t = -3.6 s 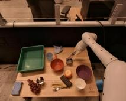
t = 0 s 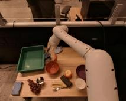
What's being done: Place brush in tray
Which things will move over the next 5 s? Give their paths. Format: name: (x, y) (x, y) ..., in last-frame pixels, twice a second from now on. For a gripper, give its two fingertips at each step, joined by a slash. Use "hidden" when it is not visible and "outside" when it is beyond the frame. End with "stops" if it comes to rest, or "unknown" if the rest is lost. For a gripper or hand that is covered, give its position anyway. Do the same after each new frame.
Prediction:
black dish brush: (48, 54) (45, 55) (42, 56) (41, 56) (40, 55) (36, 56) (34, 57) (33, 59) (33, 59) (33, 59) (30, 60)
green tray: (31, 59) (30, 59) (28, 59) stops
robot's right gripper: (48, 49)/(48, 48) (45, 49)/(44, 49) (41, 50)/(41, 49) (40, 50)/(40, 49) (38, 49)/(38, 48) (35, 49)/(34, 49) (32, 51)/(31, 50) (32, 53)/(31, 52) (34, 54)/(28, 52) (37, 56)/(26, 49) (37, 56)/(26, 49)

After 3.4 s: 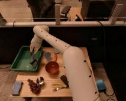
black dish brush: (33, 59) (33, 59) (33, 59) (31, 60) (30, 59) (30, 59) stops
robot's right gripper: (32, 52)/(31, 52) (33, 54)/(29, 52) (37, 56)/(26, 50) stops

